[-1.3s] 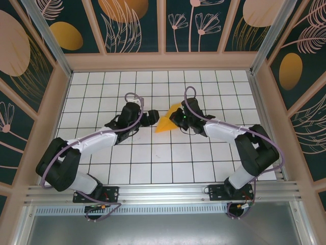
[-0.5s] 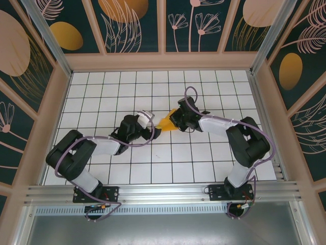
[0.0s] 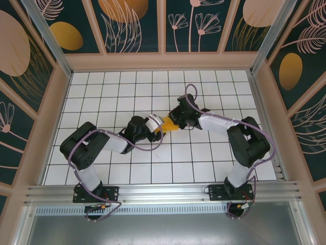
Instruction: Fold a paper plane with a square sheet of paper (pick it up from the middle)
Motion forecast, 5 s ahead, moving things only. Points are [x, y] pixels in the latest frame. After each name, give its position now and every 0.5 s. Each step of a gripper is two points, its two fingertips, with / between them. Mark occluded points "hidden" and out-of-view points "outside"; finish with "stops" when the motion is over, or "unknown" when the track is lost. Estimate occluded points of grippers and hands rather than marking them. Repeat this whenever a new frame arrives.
robot's left gripper: [158, 120]/[165, 130] [160, 120]/[164, 127] [162, 120]/[164, 124] [163, 123]/[164, 125] [166, 127]/[166, 127] [165, 128]/[166, 128] [166, 129]/[167, 128] [166, 129]/[168, 129] [159, 123]/[164, 122] [159, 124]/[164, 123] [163, 128]/[165, 128]
robot's right gripper: [171, 118]/[171, 118] [169, 120]/[169, 120] [168, 120]/[168, 120] [178, 113]/[182, 118] [176, 117]/[180, 121] [171, 118]/[175, 121] [170, 120]/[176, 124] stops

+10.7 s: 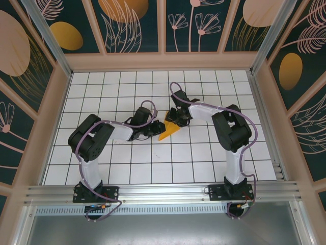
robot's right gripper: [169, 122]/[176, 125] [168, 120]/[175, 123] [169, 121]/[175, 123] [170, 122]/[175, 124] [170, 122]/[175, 124] [169, 122]/[175, 124] [169, 122]/[175, 124] [169, 122]/[175, 124] [168, 120]/[174, 123] [168, 116]/[170, 116] [166, 124]/[166, 124]

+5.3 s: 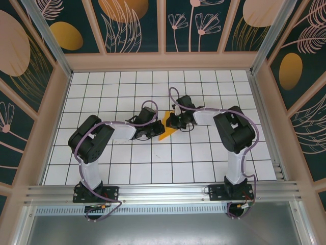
robot's left gripper: [163, 130]/[163, 130] [163, 130]/[163, 130] [163, 130]/[163, 130] [163, 130]/[163, 130] [163, 130]/[163, 130] [161, 131]/[163, 130] [161, 136]/[162, 135] [161, 138]/[163, 137] [162, 140]/[164, 139] stops
robot's right gripper: [167, 125]/[167, 125] [171, 122]/[171, 122] [176, 114]/[176, 114] [182, 103]/[183, 103] [167, 120]/[167, 120] [167, 124]/[167, 124] stops

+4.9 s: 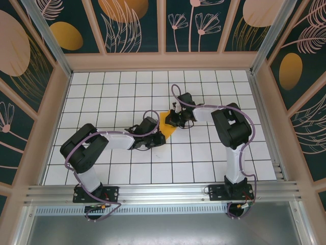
orange folded paper: [167, 125] [167, 125] [174, 120] stops
robot's left gripper: [163, 142]/[165, 141] [161, 145]/[163, 144] [161, 130]/[164, 129] [163, 128]/[166, 127] [169, 126]/[171, 125] [168, 129]/[169, 129] [167, 130]/[168, 130] [167, 130]/[168, 130] [167, 128]/[168, 127] [167, 130]/[167, 130] [167, 130]/[167, 130]
robot's right gripper: [166, 124]/[166, 124] [166, 124]/[166, 124] [173, 120]/[173, 120] [175, 118]/[175, 118] [174, 115]/[174, 116] [173, 116]/[174, 117] [172, 117]/[172, 117] [170, 123]/[170, 123] [170, 123]/[170, 123] stops

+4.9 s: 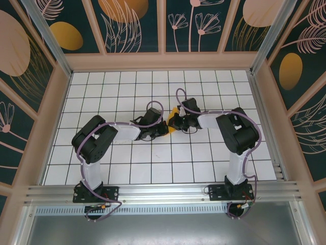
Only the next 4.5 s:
orange folded paper: [175, 120] [176, 121] [176, 121] [176, 123] [176, 123] [175, 123] [175, 122] [169, 112] [167, 109] [166, 107]
robot's left gripper: [167, 130]/[167, 130] [166, 132]/[166, 132] [165, 132]/[165, 132] [165, 132]/[166, 132] [166, 124]/[168, 123] [163, 123]/[166, 122] [155, 125]/[161, 122] [149, 118]/[160, 113] [156, 113]/[163, 110] [160, 111]/[162, 110]
robot's right gripper: [169, 125]/[169, 125] [172, 124]/[172, 124] [181, 112]/[181, 112] [186, 109]/[190, 112] [183, 112]/[188, 116] [178, 116]/[183, 120] [175, 116]/[176, 117] [170, 106]/[170, 106] [166, 101]/[166, 101] [166, 101]/[166, 101]

